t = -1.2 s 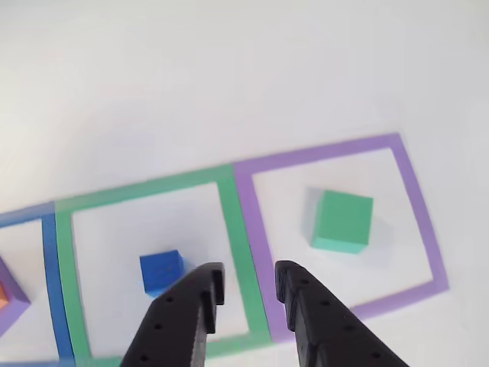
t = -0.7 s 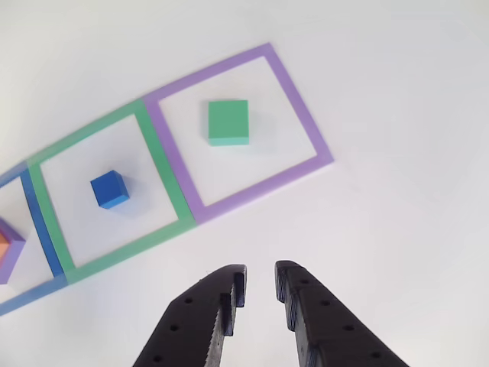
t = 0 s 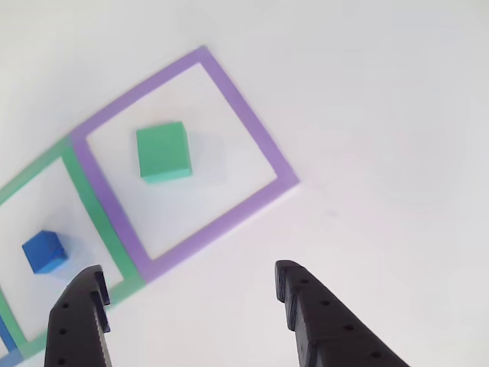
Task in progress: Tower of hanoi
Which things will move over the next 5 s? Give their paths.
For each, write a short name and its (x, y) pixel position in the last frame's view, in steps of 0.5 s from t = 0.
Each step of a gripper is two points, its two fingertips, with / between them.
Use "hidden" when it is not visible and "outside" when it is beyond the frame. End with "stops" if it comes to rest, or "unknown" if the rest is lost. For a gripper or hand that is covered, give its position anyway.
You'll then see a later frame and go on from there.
green cube: (164, 152) (175, 193) (186, 234) (197, 274) (211, 310) (225, 311) (225, 298) (225, 294) stops
black gripper: (97, 269)/(281, 265) (87, 271)/(281, 265) (78, 272)/(281, 265) (68, 274)/(281, 265) (69, 274)/(281, 265) (89, 270)/(281, 265) (140, 265)/(282, 265) (157, 265)/(283, 265) (163, 265)/(284, 265) stops

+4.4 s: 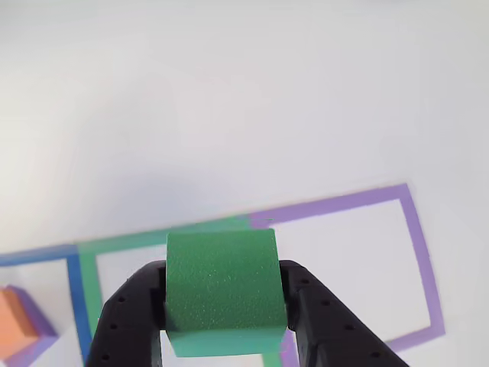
green cube: (225, 293) (225, 293) (225, 293) (225, 293) (225, 293) (225, 293) (224, 293) (211, 295) (189, 298) (154, 160) (68, 197)
black gripper: (163, 265)/(284, 265) (163, 265)/(284, 265) (163, 265)/(284, 265) (163, 265)/(284, 265) (163, 265)/(284, 265) (155, 265)/(284, 265) (145, 266)/(283, 265) (146, 265)/(282, 265) (156, 265)/(281, 265) (241, 268)/(281, 265) (178, 267)/(281, 265)

